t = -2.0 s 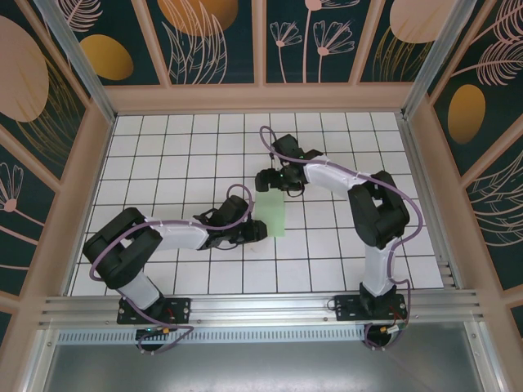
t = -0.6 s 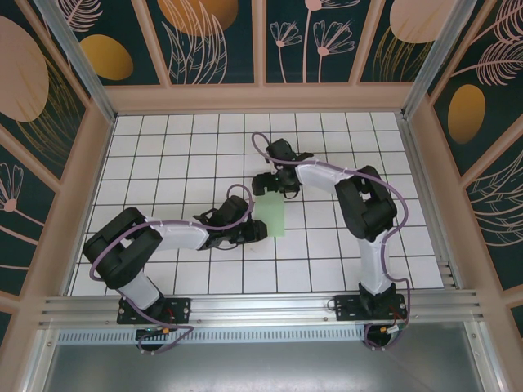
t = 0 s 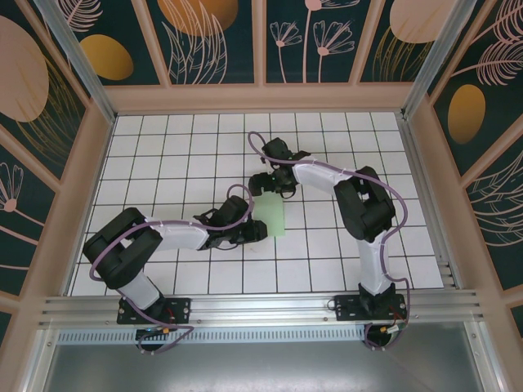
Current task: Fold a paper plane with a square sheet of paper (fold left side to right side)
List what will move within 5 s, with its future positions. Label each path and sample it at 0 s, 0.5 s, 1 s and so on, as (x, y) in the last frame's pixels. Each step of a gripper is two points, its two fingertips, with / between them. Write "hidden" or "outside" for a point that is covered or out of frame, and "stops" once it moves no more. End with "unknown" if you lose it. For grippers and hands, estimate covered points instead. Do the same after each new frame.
robot's left gripper: (257, 235)/(266, 233) (256, 235)/(266, 233) (257, 235)/(266, 233) (257, 235)/(266, 233) (257, 235)/(266, 233) (257, 235)/(266, 233) (257, 235)/(266, 233) (253, 225)/(265, 224) (240, 217)/(255, 217) stops
robot's right gripper: (255, 192)/(278, 189) (257, 194)/(280, 191) (257, 190)/(280, 186) (256, 189)/(280, 185) (256, 189)/(280, 185) (253, 190)/(276, 189) (257, 190)/(279, 192) (261, 190)/(276, 193) (264, 196)/(274, 198) (267, 200)/(271, 201) (271, 203)/(272, 203)

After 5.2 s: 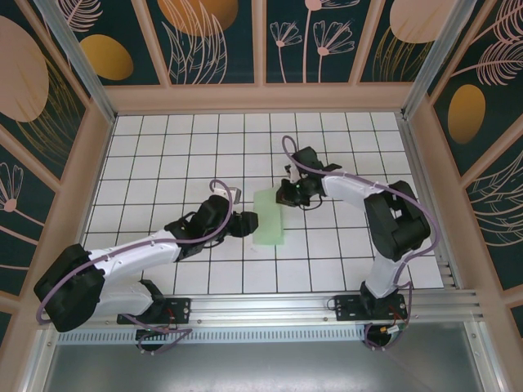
green paper sheet: (268, 216) (272, 217) (276, 218) (279, 219) (279, 219) (279, 219) (280, 219) stops
robot's left gripper: (241, 217)/(256, 218) (266, 225)/(281, 231) (284, 224)/(301, 232) (282, 228)/(296, 235) (284, 230)/(290, 233) (286, 231)/(287, 232) (290, 229)/(291, 229) (289, 227)/(289, 227) (286, 228)/(286, 228) (279, 228)/(280, 228) (275, 228)/(276, 228)
robot's right gripper: (278, 202)/(278, 202) (287, 202)/(287, 202) (285, 203)/(286, 203) (285, 203)/(286, 203) (285, 204)/(286, 204) (283, 203)/(286, 205) (290, 182)/(308, 188) (303, 220)/(306, 221) (296, 232)/(298, 233) stops

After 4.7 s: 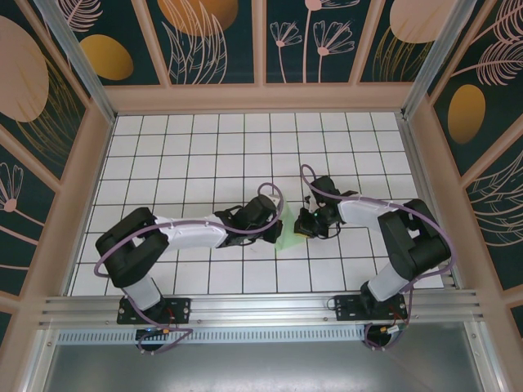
robot's left gripper: (278, 227)/(279, 228) (275, 226)/(275, 226) (274, 227)/(274, 227) (273, 227)/(275, 227) (275, 226)/(276, 226) (275, 226)/(276, 226) (276, 225)/(277, 226) (275, 225)/(276, 226) (270, 222)/(277, 224) (281, 228)/(288, 230) (284, 237)/(291, 239)
robot's right gripper: (296, 233)/(297, 233) (296, 233)/(297, 233) (296, 233)/(297, 233) (296, 233)/(297, 233) (295, 229)/(299, 230) (289, 216)/(290, 216) (284, 221)/(285, 222) stops

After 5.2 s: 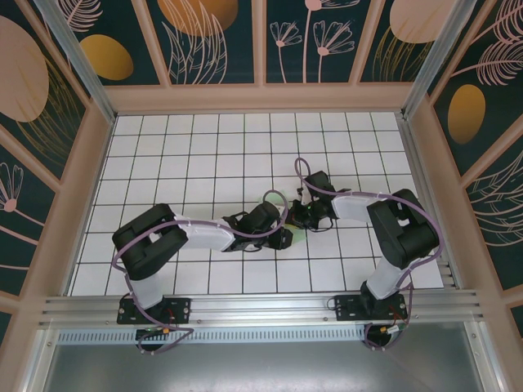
robot's right gripper: (286, 223)/(287, 224) (286, 223)/(287, 223) (292, 216)/(292, 216) (289, 226)/(290, 226) (286, 224)/(287, 225) (286, 223)/(286, 223) (286, 221)/(287, 222) (285, 217)/(286, 217) (288, 205)/(288, 205) (294, 198)/(294, 199) (286, 218)/(286, 218)

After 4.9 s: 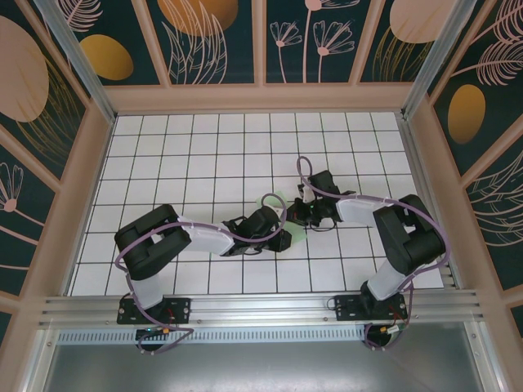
green paper sheet: (281, 218) (281, 218) (281, 218) (281, 218) (281, 218) (281, 215) (282, 212) (285, 204) (286, 205) stops
robot's left gripper: (284, 240)/(289, 241) (284, 240)/(289, 241) (285, 241)/(290, 242) (285, 241)/(290, 242) (284, 240)/(289, 241) (284, 239)/(289, 240) (284, 239)/(288, 241) (277, 250)/(282, 251) (281, 225)/(287, 225) (280, 225)/(286, 225) (280, 230)/(285, 230)
robot's right gripper: (286, 219)/(286, 219) (292, 211)/(292, 212) (283, 220)/(284, 220) (284, 224)/(285, 224) (285, 221)/(285, 221) (285, 216)/(286, 217) (285, 216)/(285, 216) (288, 204)/(288, 204) (286, 208)/(287, 208) (286, 211)/(286, 211) (286, 206)/(286, 206)

